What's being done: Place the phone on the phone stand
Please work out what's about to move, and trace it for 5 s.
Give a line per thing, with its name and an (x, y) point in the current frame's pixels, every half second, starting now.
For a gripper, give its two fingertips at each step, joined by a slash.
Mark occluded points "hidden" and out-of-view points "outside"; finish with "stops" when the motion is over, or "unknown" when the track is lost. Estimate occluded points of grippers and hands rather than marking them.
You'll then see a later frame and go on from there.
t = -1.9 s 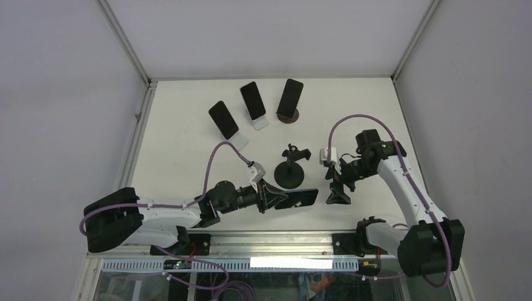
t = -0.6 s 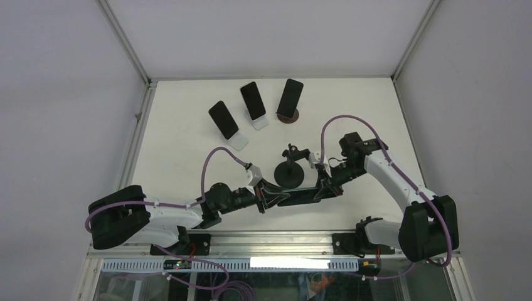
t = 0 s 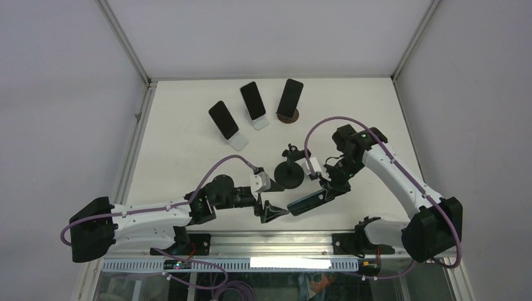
black smartphone: (310, 201) (310, 202) (306, 199) (303, 195) (304, 188) (305, 181) (309, 179) (325, 178) stops
robot's left gripper: (285, 189)/(289, 211) (296, 194)/(300, 210) (298, 204)/(299, 205) (294, 199)/(295, 200) (296, 190)/(297, 191) (300, 187)/(301, 188) (296, 177)/(300, 187) (281, 152)/(296, 161) (285, 152)/(302, 159) (286, 154)/(298, 160) (288, 157)/(292, 159)
robot's right gripper: (325, 199)/(324, 197) (323, 200)/(322, 198) (321, 200)/(319, 193) (315, 194)/(313, 172) (313, 184)/(309, 166) (309, 180)/(307, 174) (309, 177)/(309, 175) (326, 176)/(326, 175) (329, 174)/(329, 173) stops

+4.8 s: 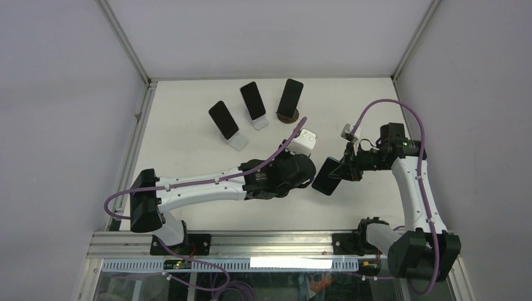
black smartphone: (327, 176) (327, 176) (327, 176) (327, 176) (327, 176) (324, 177) (320, 178) (308, 174) (292, 168) stops
black clamp phone stand with round base: (295, 167) (293, 168) (292, 168) (292, 168) (292, 168) (292, 168) (292, 169) (294, 172) (298, 177) (299, 180) (300, 181)
robot's right gripper: (329, 174)/(330, 172) (330, 174)/(330, 172) (330, 174)/(330, 172) (330, 174)/(330, 172) (329, 174)/(330, 172) (329, 173)/(330, 172) (326, 179)/(326, 177) (311, 180)/(310, 177) (292, 168)/(291, 166) stops

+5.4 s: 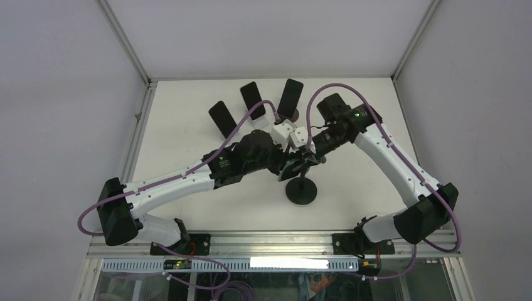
black smartphone: (293, 167) (297, 165) (300, 164) (301, 163) (302, 162) (304, 161) stops
robot's right gripper: (292, 168)/(291, 166) (300, 164)/(299, 162) (304, 164)/(304, 162) (307, 161)/(306, 159) (306, 160)/(307, 158) (307, 160)/(307, 158) stops

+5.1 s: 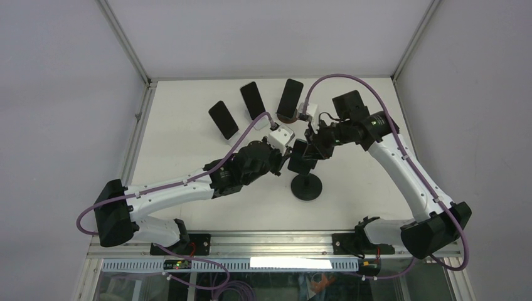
black smartphone: (303, 157) (320, 158) (332, 159) (333, 161) (333, 171) (333, 178) stops
black clamp phone stand with round base: (306, 177) (323, 166) (341, 156) (353, 147) (355, 140) (355, 140) (355, 140) (355, 140) (355, 140) (355, 140) (350, 136)
robot's left gripper: (287, 152)/(288, 152) (283, 152)/(284, 153) (276, 144)/(276, 145) (267, 156)/(279, 163) (277, 161)/(293, 172) (284, 163)/(298, 175) (284, 164)/(298, 177) (281, 164)/(295, 177) (270, 163)/(285, 176) (257, 166)/(272, 177) (251, 168)/(267, 179)
robot's right gripper: (306, 156)/(306, 154) (308, 151)/(309, 149) (331, 162)/(332, 160) (335, 162)/(336, 161) (337, 170)/(337, 169) (336, 177)/(337, 176) (334, 176)/(336, 176) (340, 169)/(348, 166) (352, 150)/(362, 141) (350, 146)/(355, 135) (351, 139)/(351, 137)

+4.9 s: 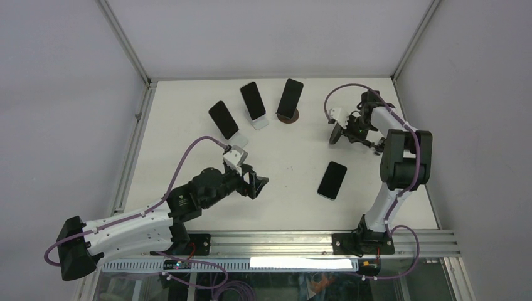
black clamp phone stand with round base: (352, 139) (332, 122) (324, 135) (315, 148) (299, 157) stops
robot's left gripper: (252, 167)/(268, 178) (242, 168)/(259, 177) (233, 166)/(250, 174) (233, 168)/(250, 176) (233, 170)/(250, 177) (232, 164)/(249, 172) (231, 161)/(246, 173) (238, 158)/(251, 173) (278, 169)/(283, 190) (285, 146)/(289, 161) (292, 142)/(294, 147)
robot's right gripper: (351, 139)/(351, 138) (326, 132)/(325, 129) (324, 142)/(322, 139) (319, 149)/(318, 147) (309, 160)/(300, 151) (299, 174)/(286, 159) (309, 196)/(297, 180) (327, 216)/(316, 199) (327, 191)/(327, 175) (329, 177)/(330, 165) (329, 178)/(330, 165)

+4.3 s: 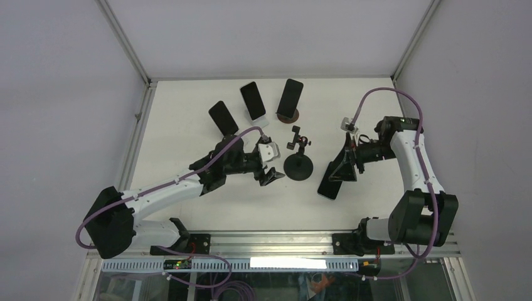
black clamp phone stand with round base: (298, 158) (296, 157) (294, 155) (290, 154) (282, 152) stops
robot's left gripper: (280, 156)/(285, 175) (288, 138)/(292, 151) (294, 145)/(294, 148) (288, 144)/(290, 146) (282, 127)/(284, 128) (282, 127)/(285, 127) (280, 130)/(297, 135) (288, 132)/(306, 146) (315, 160)/(330, 175) (323, 176)/(343, 191) (322, 177)/(342, 190)
robot's right gripper: (329, 178)/(330, 166) (328, 178)/(330, 165) (329, 178)/(330, 165) (329, 178)/(330, 165) (329, 178)/(330, 165) (329, 178)/(330, 165) (329, 178)/(330, 165) (329, 176)/(331, 164) (338, 166)/(348, 159) (349, 155)/(366, 153) (350, 154)/(367, 153)

